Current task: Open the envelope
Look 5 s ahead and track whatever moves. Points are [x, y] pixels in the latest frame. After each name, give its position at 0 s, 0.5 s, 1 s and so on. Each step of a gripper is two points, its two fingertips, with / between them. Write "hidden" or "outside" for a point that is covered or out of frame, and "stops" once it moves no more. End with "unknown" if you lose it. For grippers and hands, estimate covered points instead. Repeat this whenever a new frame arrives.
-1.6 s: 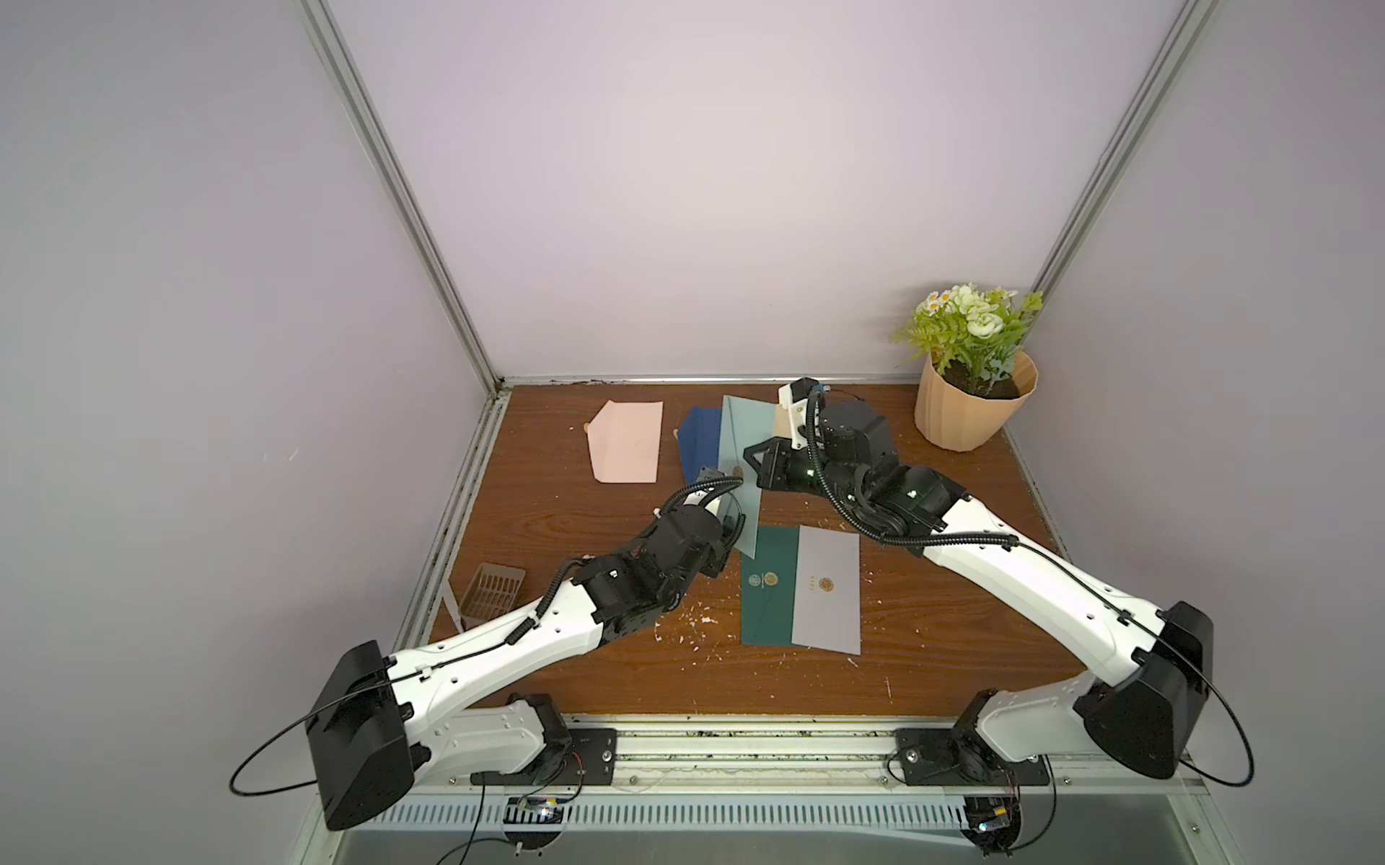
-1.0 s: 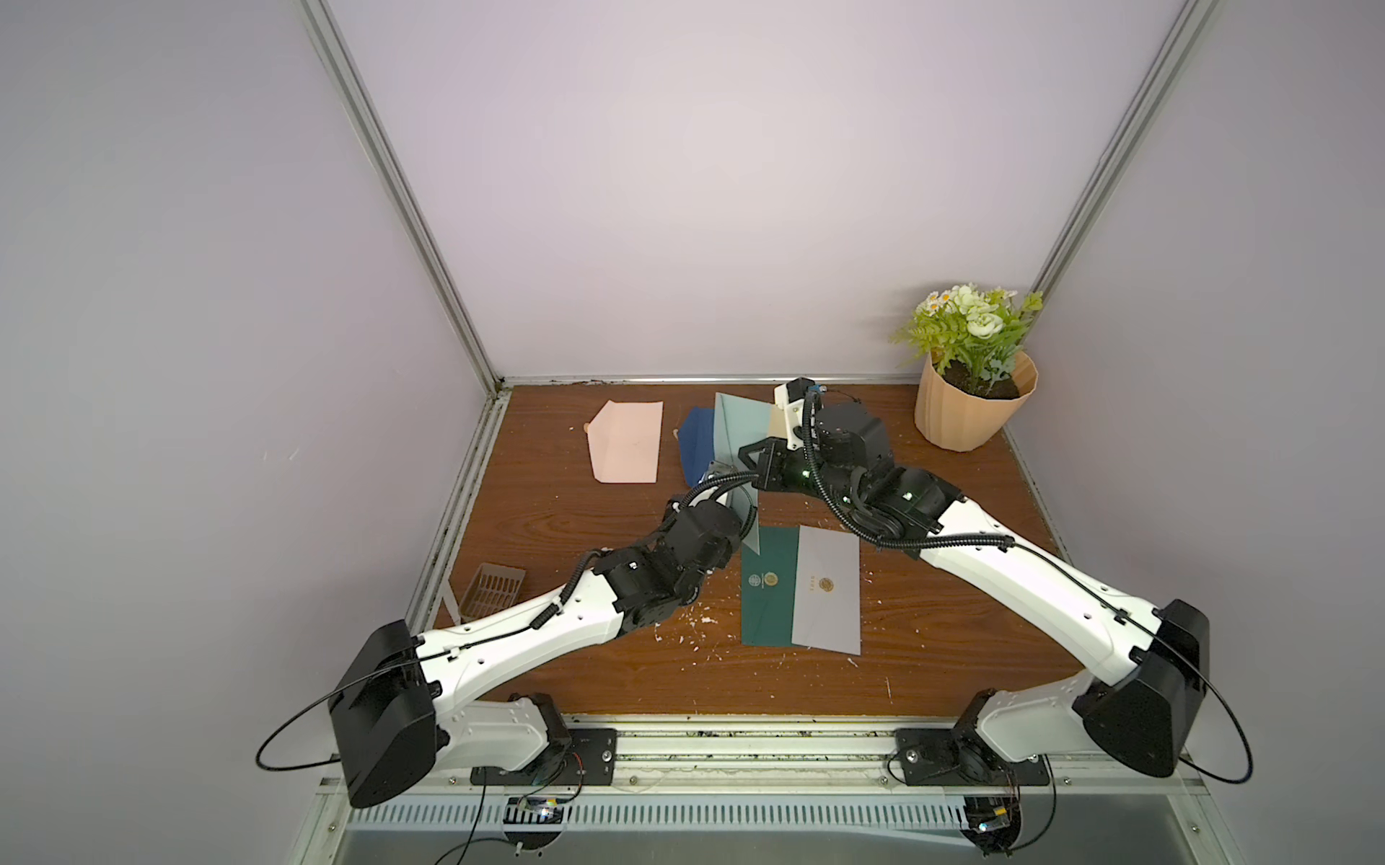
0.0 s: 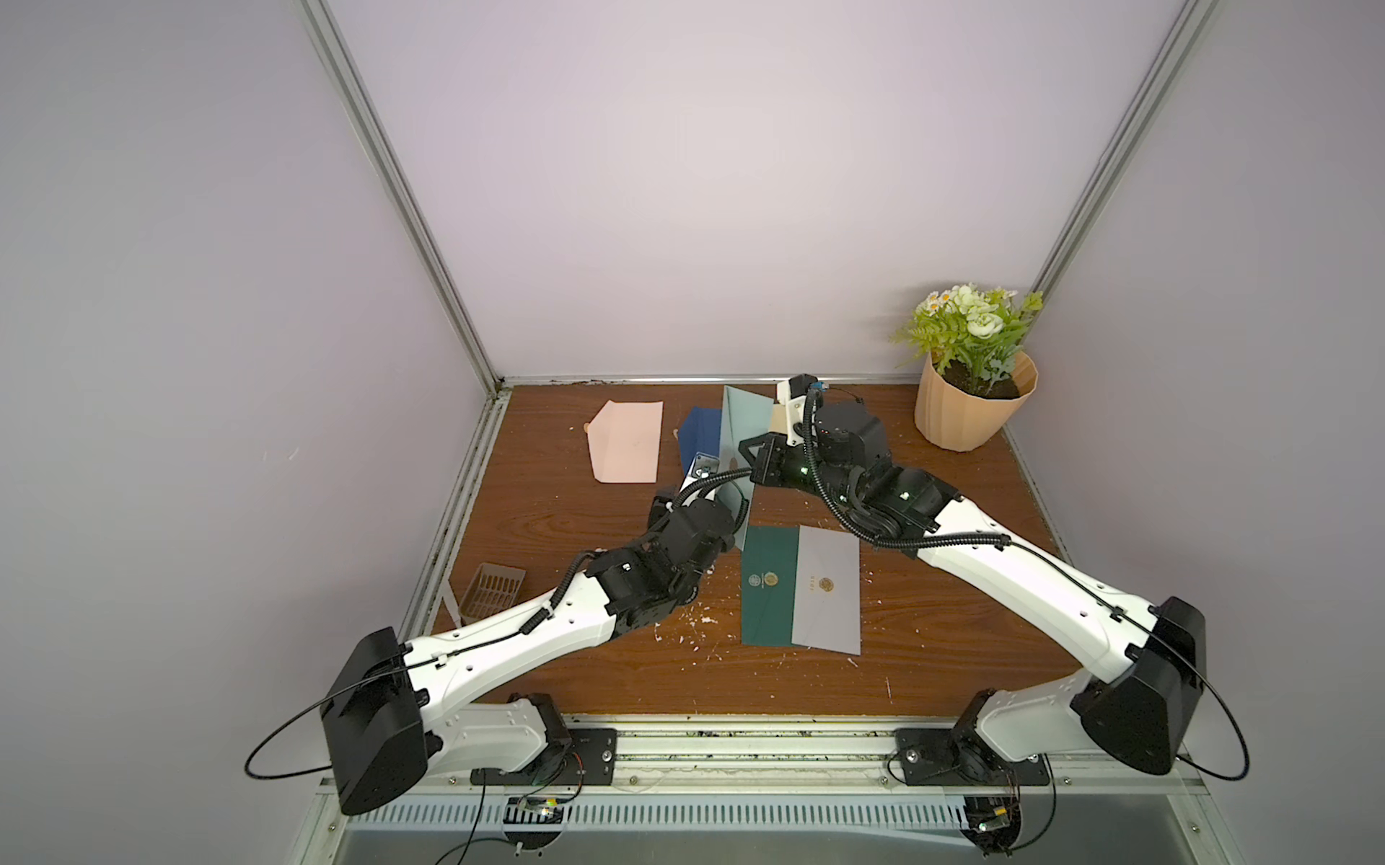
light teal envelope: [740, 467] [736, 472] [732, 476] [731, 480] [734, 480] [731, 481] [729, 482] [728, 484] [724, 488] [714, 497] [706, 505]
robot's left gripper: [674, 485]/[713, 496] [681, 468]/[721, 477] [667, 477]/[711, 488] [675, 507]/[717, 523] [677, 501]/[718, 517] [670, 488]/[714, 500] [672, 482]/[716, 494] [671, 482]/[715, 493] [667, 480]/[712, 491] [635, 475]/[682, 481] [618, 477]/[667, 481]
robot's right gripper: [736, 447]/[736, 447] [730, 466]/[730, 466] [732, 468]/[732, 468] [732, 455]/[732, 455] [731, 456]/[731, 456] [728, 455]/[728, 455] [725, 456]/[725, 456] [724, 459]/[724, 459] [724, 463]/[724, 463] [724, 474]/[724, 474] [716, 479]/[716, 479]

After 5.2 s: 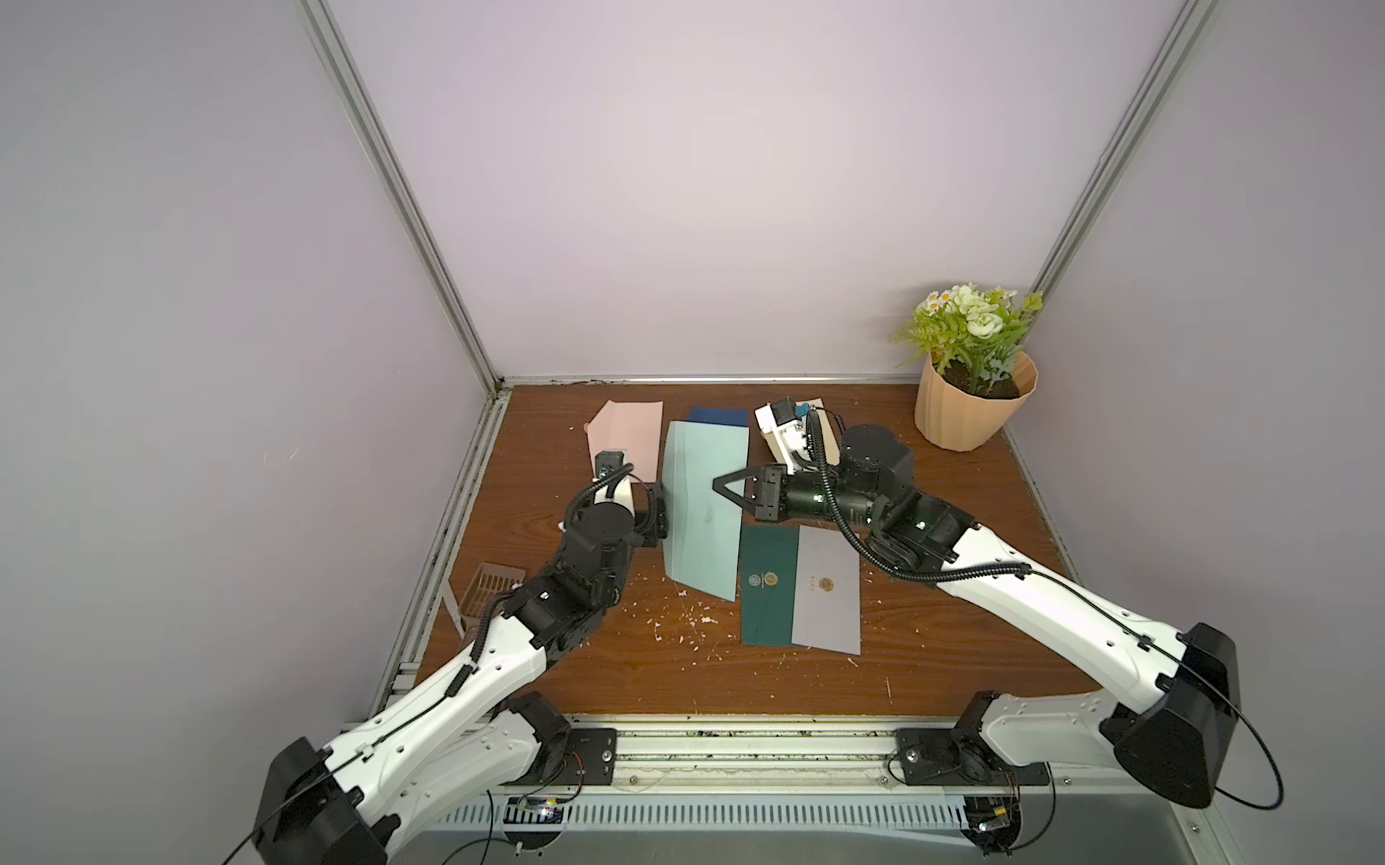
light teal envelope: [703, 508] [708, 504] [712, 484] [719, 484] [718, 479] [705, 475] [694, 479] [678, 483] [654, 491] [641, 543] [623, 545]
robot's left gripper: [610, 480]/[658, 482] [628, 481]/[671, 487] [617, 483]/[661, 489] [627, 494]/[659, 500] [647, 497]/[670, 507] [661, 496]/[671, 505] [667, 501]/[670, 504] [667, 505]/[667, 506] [643, 507]/[643, 507] [625, 553]/[625, 553] [603, 554]/[604, 554]
robot's right gripper: [713, 484]/[713, 484] [716, 480]/[716, 480] [737, 461]/[737, 461] [745, 460]/[745, 460] [743, 455]/[743, 455] [731, 451]/[731, 451] [721, 457]/[721, 457] [718, 460]/[718, 460] [727, 461]/[745, 464] [747, 458]/[770, 460] [764, 460]/[785, 462]

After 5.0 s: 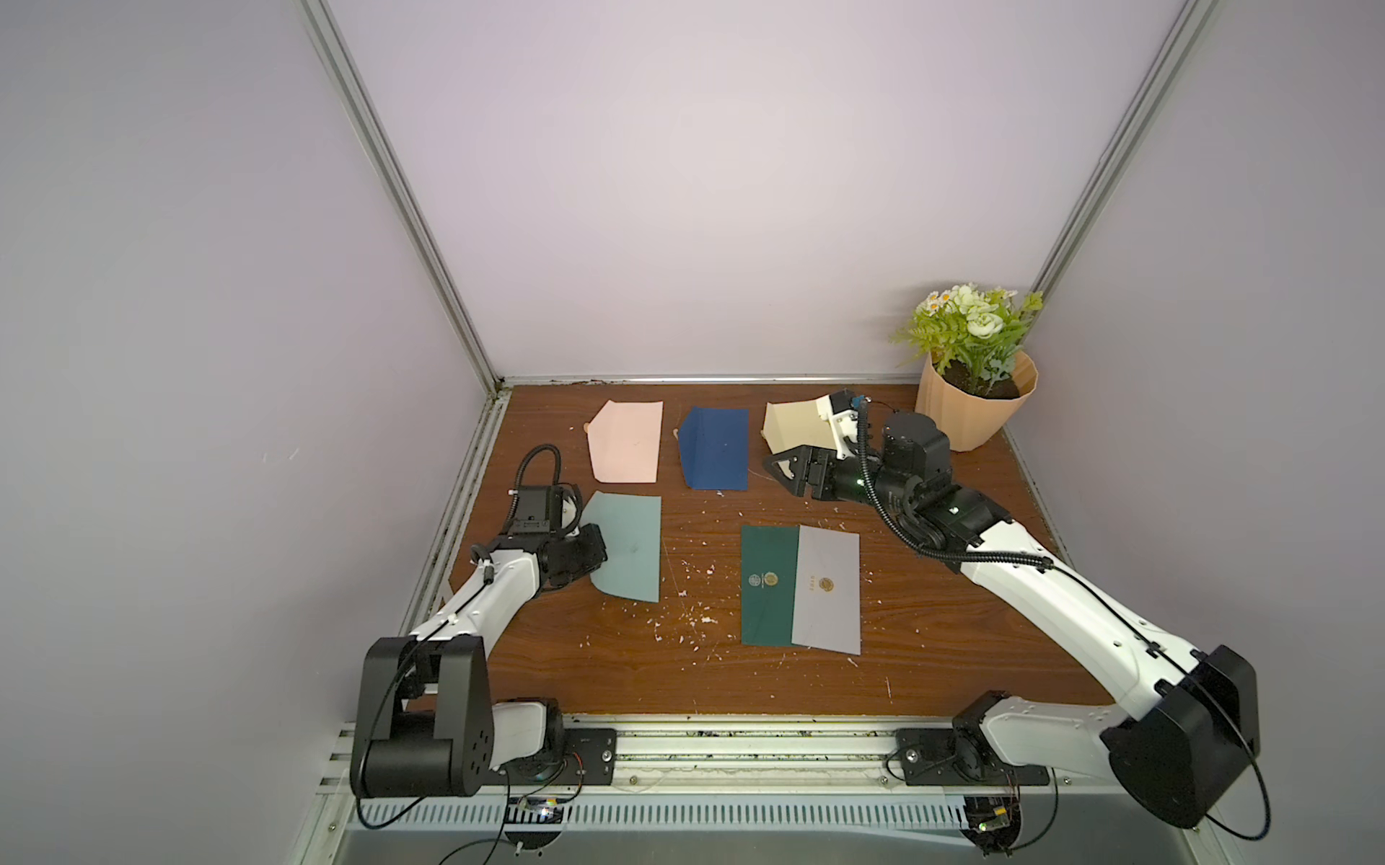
robot's left gripper: [603, 554]/[604, 554] [594, 560]/[596, 559] [578, 569]/[594, 563] [606, 511]/[623, 506] [659, 552]/[673, 547] [670, 575]/[683, 571] [661, 582]/[676, 577] [655, 583]/[670, 578] [652, 584]/[670, 579] [699, 538]/[719, 536] [765, 549]/[781, 548]
robot's right gripper: [764, 460]/[785, 462] [771, 460]/[791, 461] [771, 458]/[791, 460] [771, 459]/[791, 461] [772, 463]/[793, 466] [771, 472]/[792, 476] [771, 471]/[791, 475] [771, 471]/[791, 474] [771, 472]/[792, 476] [789, 495]/[813, 500] [831, 549]/[855, 556]

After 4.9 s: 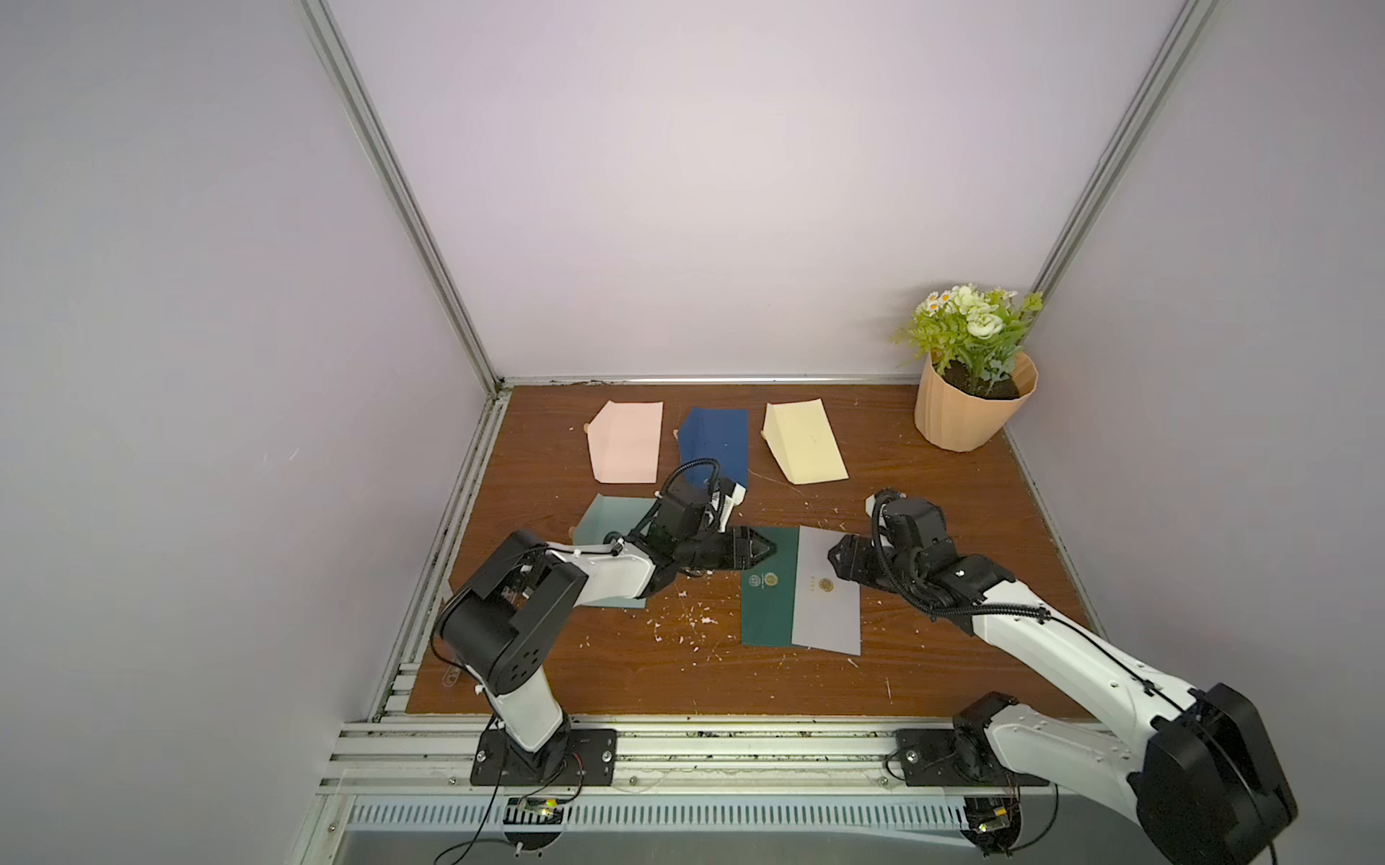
robot's left gripper: [761, 551]/[777, 550] [814, 576]/[828, 577] [803, 595]/[818, 598] [802, 594]/[817, 597] [801, 594]/[817, 597] [802, 592]/[818, 595] [790, 578]/[806, 581] stops
robot's right gripper: [827, 551]/[851, 558] [841, 537]/[864, 548] [845, 530]/[864, 541] [842, 526]/[860, 537] [839, 511]/[854, 521] [841, 513]/[855, 523] [844, 525]/[859, 535] [852, 530]/[868, 541] stops

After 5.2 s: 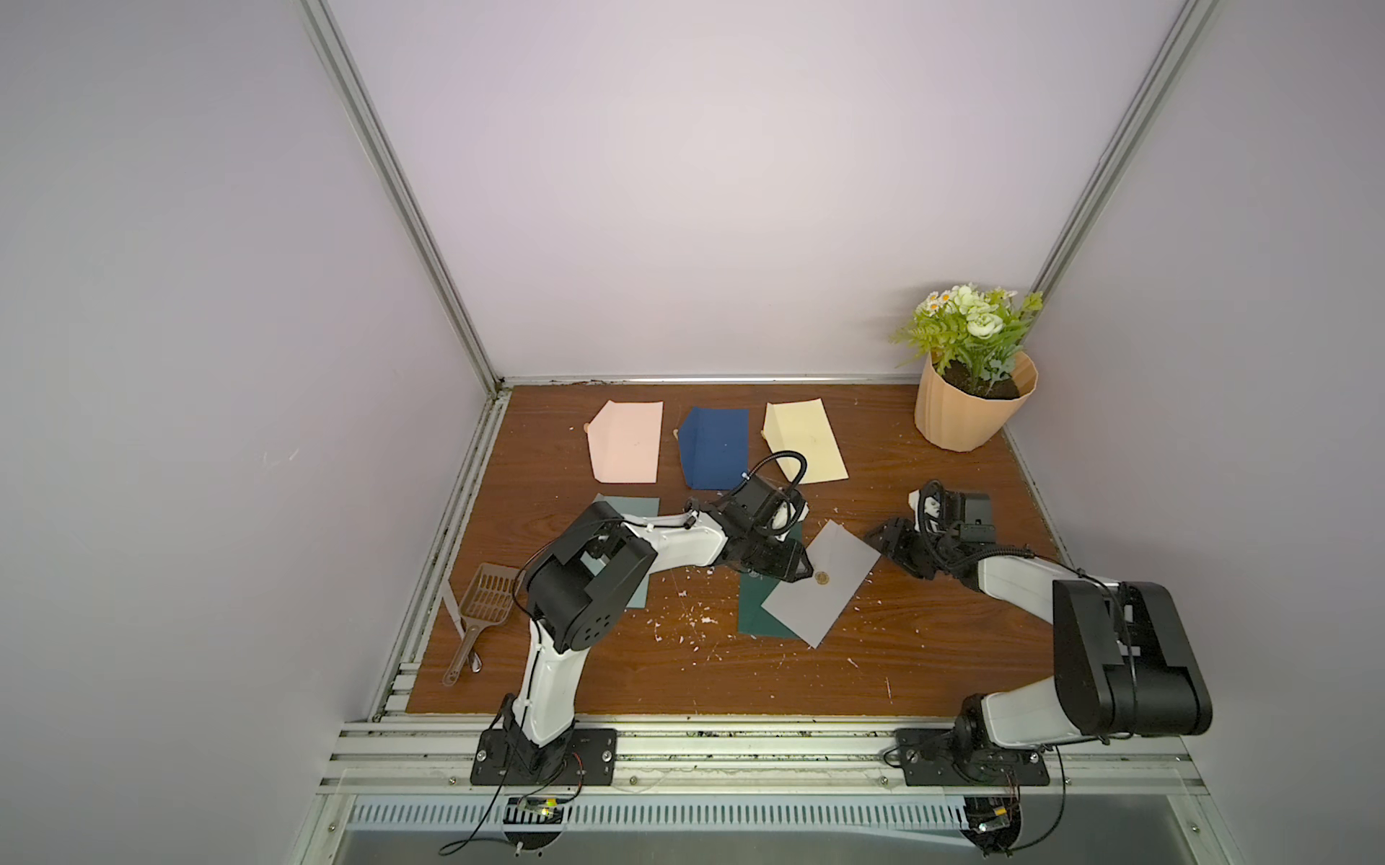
grey envelope: [822, 582] [822, 581] [822, 580] [822, 574] [822, 573] [825, 562] [831, 541] [831, 517] [805, 495] [781, 489] [772, 490]
robot's left gripper: [792, 570]/[808, 575] [792, 570]/[808, 575] [792, 570]/[808, 574] [792, 569]/[808, 574] [793, 568]/[809, 573] [793, 568]/[809, 572] [774, 549]/[791, 556] [756, 508]/[779, 519] [729, 498]/[760, 518] [723, 500]/[755, 523] [726, 505]/[759, 531]
robot's right gripper: [864, 533]/[880, 545] [862, 534]/[877, 546] [858, 532]/[869, 544] [846, 536]/[851, 547] [837, 550]/[841, 558] [831, 554]/[831, 554] [838, 525]/[838, 525] [840, 501]/[840, 501] [811, 477]/[811, 477] [783, 472]/[783, 472] [771, 477]/[771, 477]

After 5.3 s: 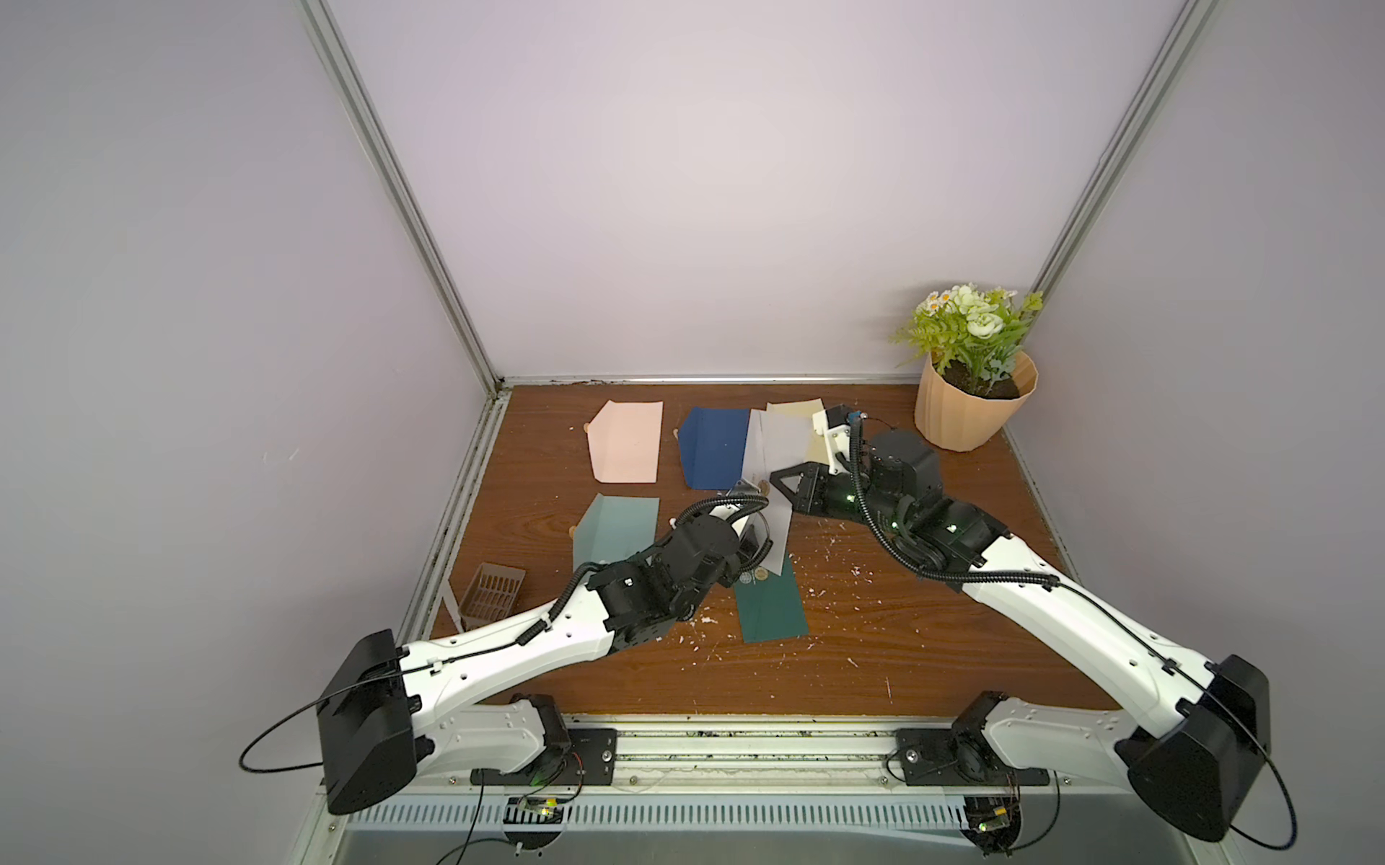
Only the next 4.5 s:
robot's left gripper: [717, 504]/[751, 528] [704, 496]/[740, 517] [702, 493]/[739, 512] [694, 496]/[733, 517] [707, 507]/[745, 535] [697, 488]/[739, 508] [691, 500]/[734, 523] [698, 511]/[738, 535] [690, 497]/[732, 517] [683, 487]/[728, 503]

